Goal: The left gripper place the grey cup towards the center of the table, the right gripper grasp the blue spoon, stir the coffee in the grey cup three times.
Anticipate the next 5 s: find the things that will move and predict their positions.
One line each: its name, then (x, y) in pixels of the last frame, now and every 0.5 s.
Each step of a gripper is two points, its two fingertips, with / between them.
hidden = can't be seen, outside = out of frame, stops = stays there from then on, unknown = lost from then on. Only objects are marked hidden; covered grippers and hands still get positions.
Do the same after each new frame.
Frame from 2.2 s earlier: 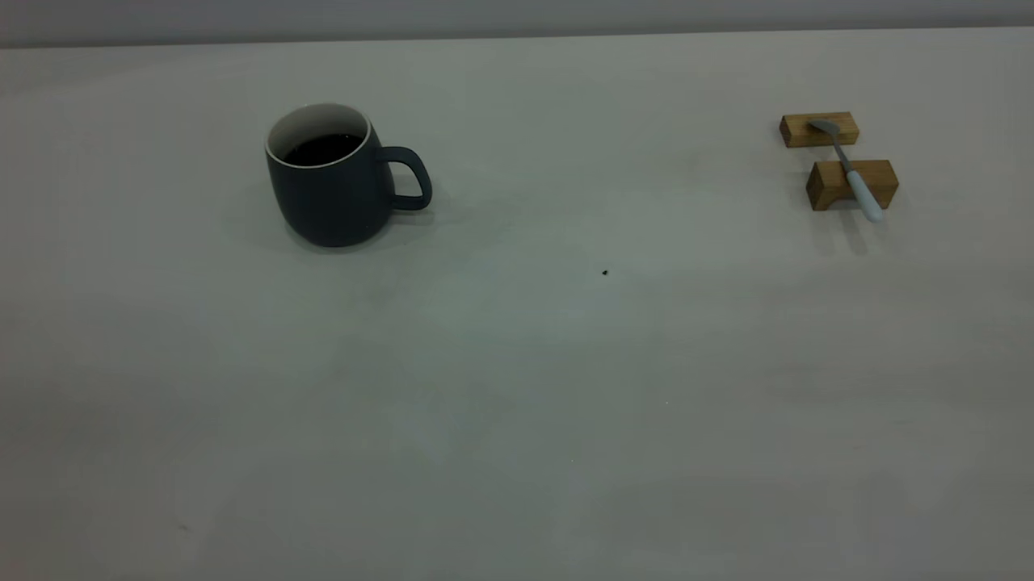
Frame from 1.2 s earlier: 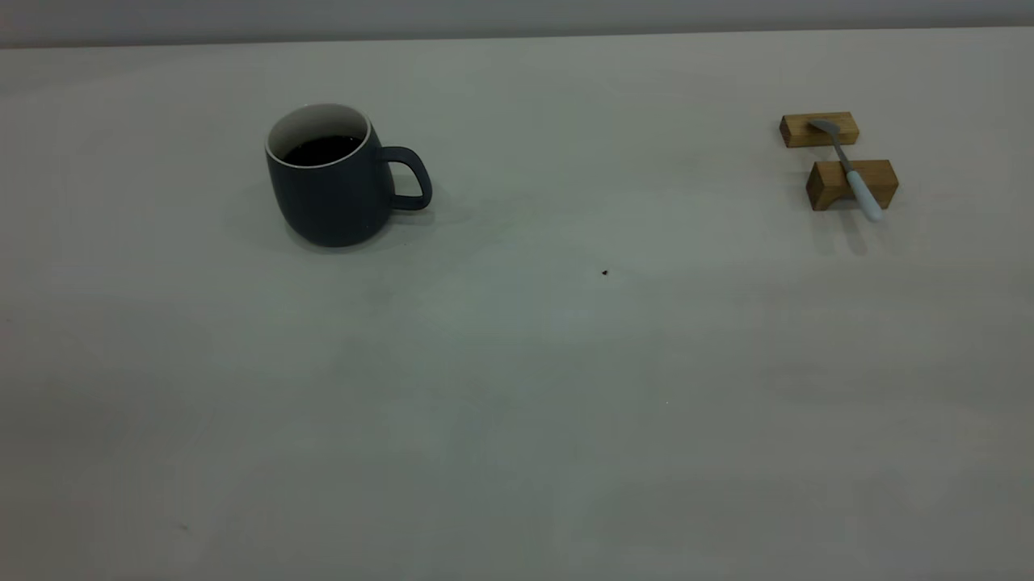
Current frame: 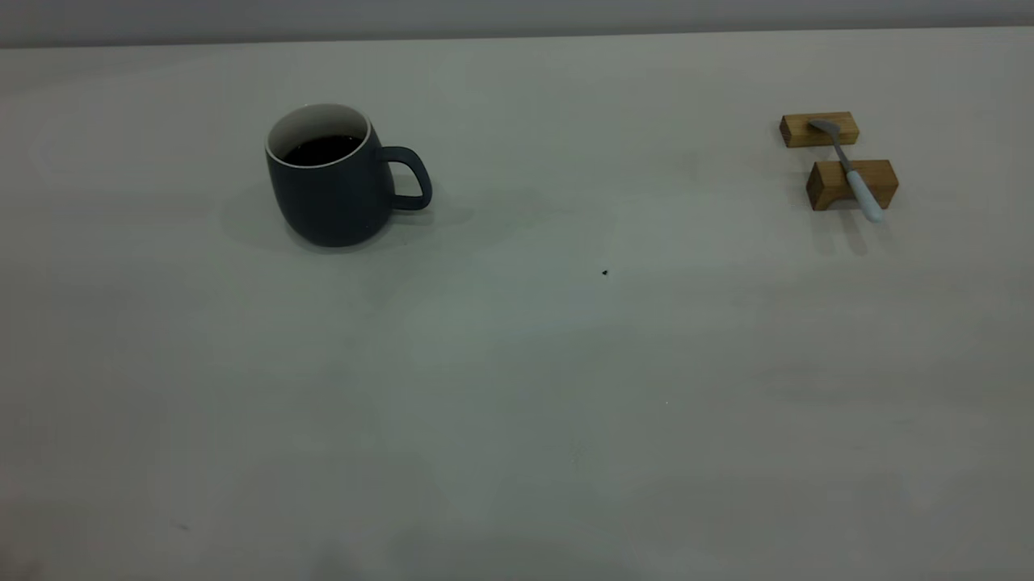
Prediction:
dark grey cup of coffee: (339, 174) (339, 174) (339, 174) (339, 174) (339, 174) (416, 174) (493, 174) (553, 181) (575, 182) stops
robot's left gripper: outside outside (38, 60)/(98, 87) (160, 123)/(167, 175) (243, 133)/(237, 187) (317, 123)/(306, 176) (426, 141)/(413, 196) (507, 150)/(496, 206) (509, 149)/(499, 205) (411, 96)/(411, 145) outside

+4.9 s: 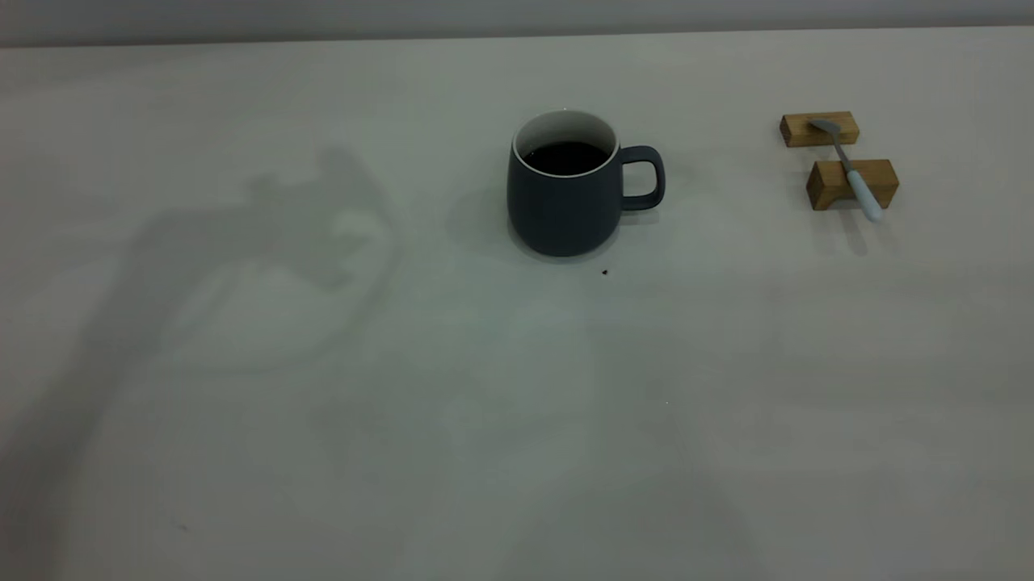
robot's right gripper: outside outside outside outside outside outside outside outside outside (985, 116)/outside (871, 136)/(943, 139)

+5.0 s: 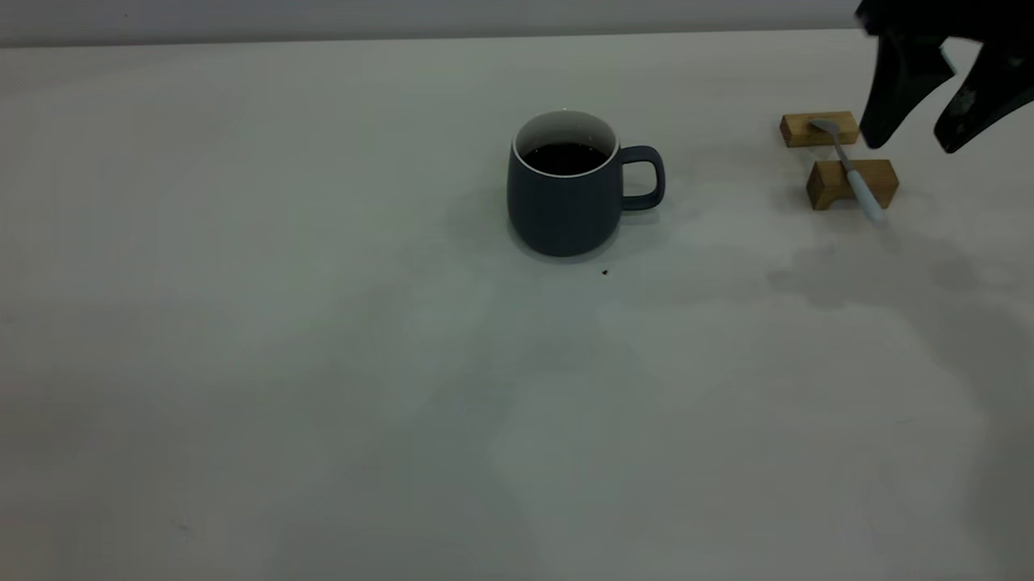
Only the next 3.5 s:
robot's right gripper: (869, 139)/(940, 141) (834, 171)/(902, 164) (817, 203)/(881, 195) (812, 217)/(874, 209) (837, 222)/(879, 217) (856, 220)/(870, 218) (791, 87)/(806, 91) outside

